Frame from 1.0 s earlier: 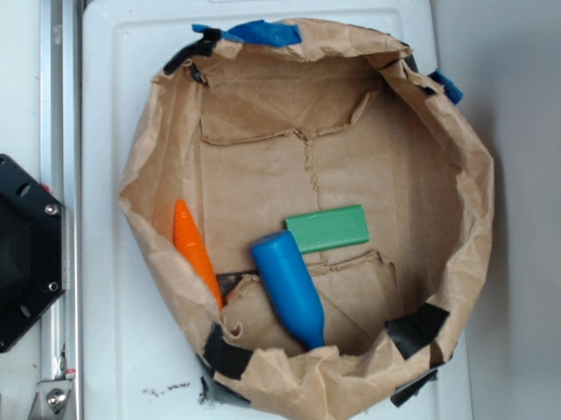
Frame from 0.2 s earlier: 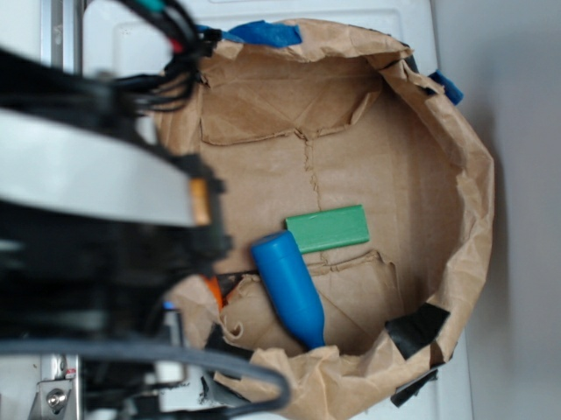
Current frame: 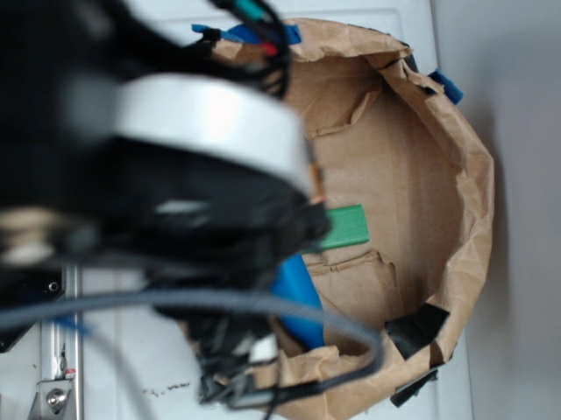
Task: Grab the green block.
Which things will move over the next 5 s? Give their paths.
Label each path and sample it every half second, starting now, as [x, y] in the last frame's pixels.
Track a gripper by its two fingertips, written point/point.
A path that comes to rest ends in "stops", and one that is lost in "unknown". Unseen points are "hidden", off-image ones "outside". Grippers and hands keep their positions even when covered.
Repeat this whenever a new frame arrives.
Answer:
green block: [327, 229] [327, 229] [327, 229] [326, 230] [326, 233] [329, 235] [331, 234] [336, 230] [343, 225] [339, 209] [337, 199]
robot's right gripper: [221, 168]/[241, 290] [290, 158]/[315, 248] [296, 154]/[325, 227] [302, 153]/[329, 220] [303, 160]/[329, 226] [304, 187]/[329, 256] [308, 199]/[332, 270] [323, 184]/[346, 253] [324, 185]/[344, 236] [322, 182]/[341, 232] [335, 123]/[354, 188]

